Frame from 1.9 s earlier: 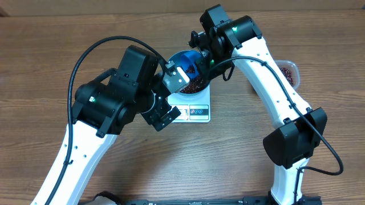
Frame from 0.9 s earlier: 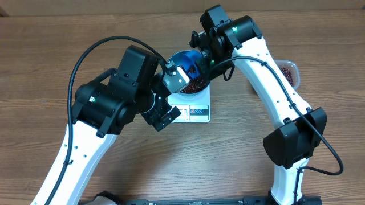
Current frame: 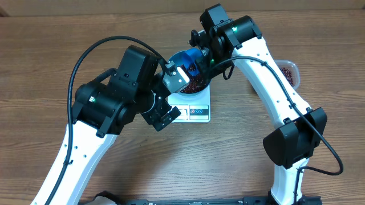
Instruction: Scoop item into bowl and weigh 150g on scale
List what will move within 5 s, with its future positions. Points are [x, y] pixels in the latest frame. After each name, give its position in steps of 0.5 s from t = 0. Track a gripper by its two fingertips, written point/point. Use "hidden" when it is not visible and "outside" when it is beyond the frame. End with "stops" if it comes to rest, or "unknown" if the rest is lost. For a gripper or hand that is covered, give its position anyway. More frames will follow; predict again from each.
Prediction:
blue measuring scoop: [194, 62] [194, 61] [194, 61] [194, 61] [196, 50] [197, 48] [209, 38] [243, 47] [278, 56] [294, 61] [287, 62]
robot's right gripper: [206, 73]/[206, 73] [205, 72]/[205, 72] [205, 72]/[205, 72] [205, 72]/[205, 72] [207, 64]/[207, 64] [208, 64]/[208, 64] [216, 53]/[216, 53] [260, 44]/[260, 44] [289, 66]/[289, 66] [301, 71]/[301, 71] [288, 71]/[288, 71]

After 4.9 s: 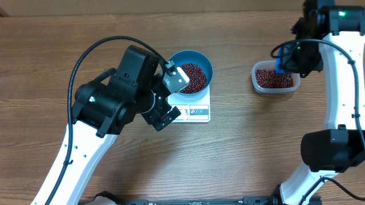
blue measuring scoop: [286, 61] [290, 63] hidden hidden [281, 64] [277, 68] [271, 71] [269, 78] [270, 78] [270, 81] [272, 81]
robot's right gripper: [288, 71]/[288, 71] [290, 71]/[290, 71] [290, 70]/[290, 70] [292, 69]/[292, 69] [283, 71]/[283, 71] [275, 74]/[275, 74] [270, 77]/[270, 77] [270, 77]/[270, 77] [269, 81]/[269, 81] [267, 79]/[271, 81] [265, 77]/[278, 85]

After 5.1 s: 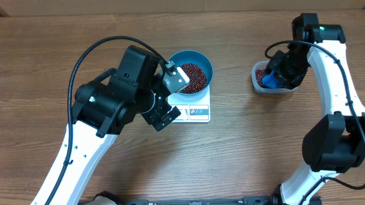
robot's right gripper: [265, 77]/[278, 85] [268, 79]/[283, 88] [271, 80]/[289, 90] [271, 75]/[289, 85] [275, 46]/[299, 60] [278, 37]/[304, 53] stops

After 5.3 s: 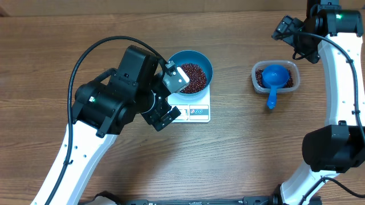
robot's left gripper: [154, 83]/[175, 111] [154, 83]/[175, 111] [151, 90]/[172, 118] [155, 91]/[174, 116] [152, 91]/[171, 113] [154, 94]/[173, 116] [155, 95]/[174, 117] [156, 96]/[175, 117] [158, 88]/[177, 110] [153, 80]/[175, 104] [145, 77]/[171, 103]

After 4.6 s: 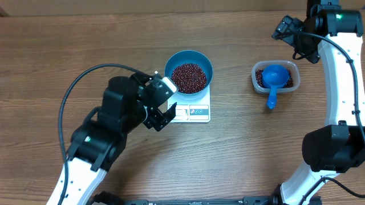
robot's left gripper: [151, 79]/[174, 104] [143, 77]/[170, 104] [117, 79]/[152, 103] [91, 98]/[131, 112] [92, 112]/[129, 120] [95, 114]/[129, 119] [99, 115]/[130, 117] [99, 120]/[129, 120] [98, 119]/[129, 121] [93, 120]/[125, 121] [88, 121]/[120, 120]

